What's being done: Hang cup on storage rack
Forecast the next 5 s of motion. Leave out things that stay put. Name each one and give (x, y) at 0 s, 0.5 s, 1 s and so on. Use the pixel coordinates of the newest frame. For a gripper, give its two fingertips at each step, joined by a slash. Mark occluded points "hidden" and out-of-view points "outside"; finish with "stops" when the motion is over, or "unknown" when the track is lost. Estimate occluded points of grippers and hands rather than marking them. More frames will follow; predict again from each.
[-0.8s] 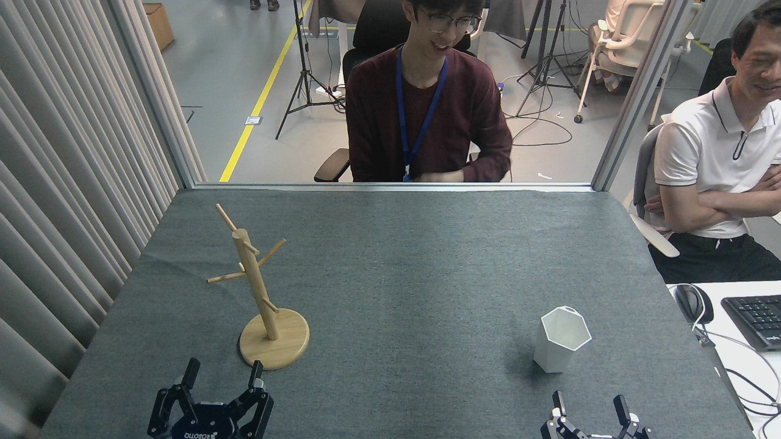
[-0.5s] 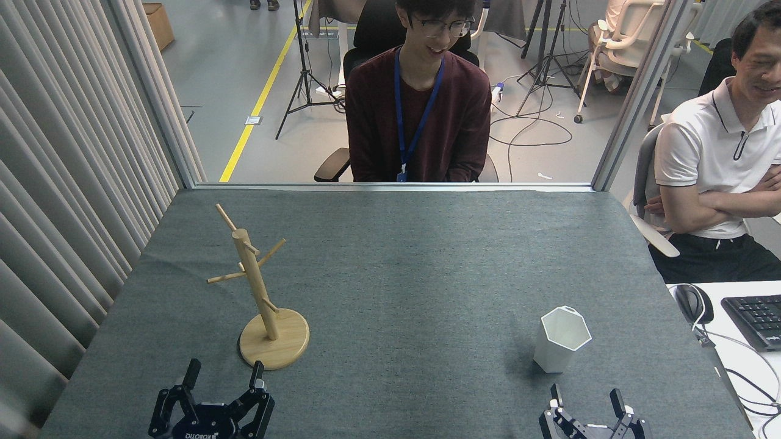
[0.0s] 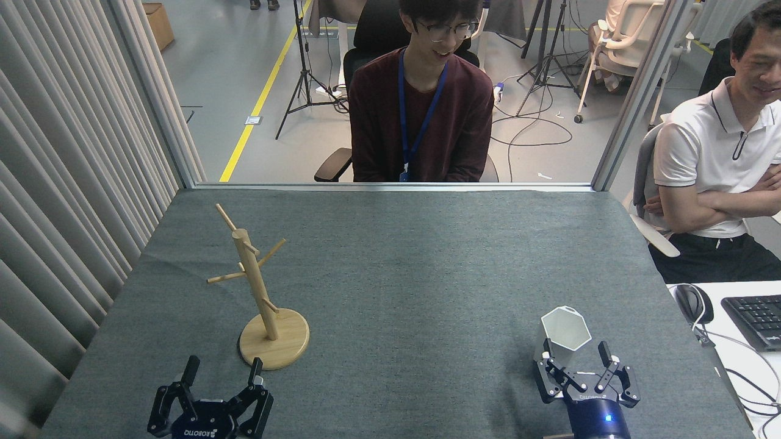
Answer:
white hexagonal cup: (561, 339) (559, 338) (560, 327) (459, 323) (361, 333) (321, 357) (315, 358) (308, 356) (292, 370) (292, 372) (287, 368)
robot's left gripper: (199, 356)/(256, 356) (197, 356)/(255, 357) (197, 354)/(255, 355) (265, 358)/(322, 377) (281, 362)/(336, 383) (281, 361)/(336, 383) (279, 359)/(335, 381) (280, 358)/(335, 380) (279, 355)/(335, 377) (296, 353)/(321, 362) (295, 351)/(322, 362)
robot's right gripper: (598, 342)/(547, 341) (585, 332)/(536, 333) (572, 324)/(543, 325) (476, 295)/(445, 305) (363, 323)/(329, 343) (327, 351)/(292, 375) (328, 344)/(293, 367) (317, 342)/(282, 366) (301, 361)/(265, 388) (316, 362)/(257, 406) (394, 300)/(326, 325)

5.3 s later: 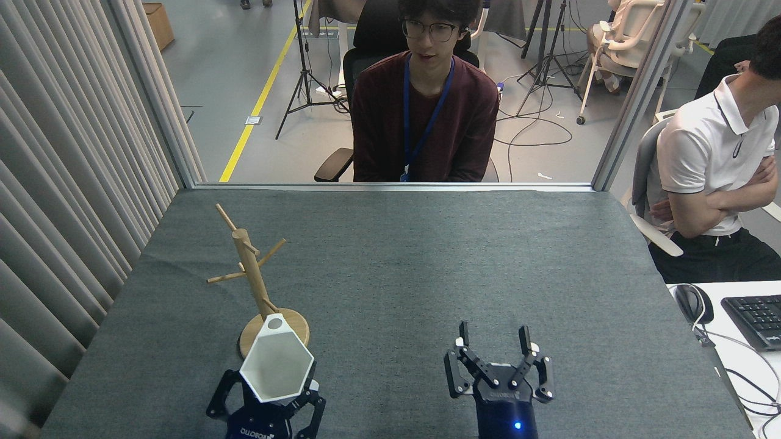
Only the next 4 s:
white hexagonal cup: (277, 362) (191, 328) (199, 310) (218, 299) (246, 303) (253, 311) (246, 311) stops
robot's left gripper: (280, 344)/(307, 352) (173, 315)/(200, 315) (182, 297)/(208, 298) (199, 287)/(223, 291) (219, 291)/(270, 303) (231, 320)/(281, 333) (215, 352)/(271, 361) (205, 373)/(261, 374) (201, 374)/(257, 373)
robot's right gripper: (517, 322)/(462, 320) (539, 349)/(485, 349) (539, 347)/(485, 346) (545, 345)/(491, 342) (544, 343)/(490, 340) (545, 338)/(492, 334) (557, 340)/(504, 337) (599, 381)/(543, 381) (612, 382)/(555, 383)

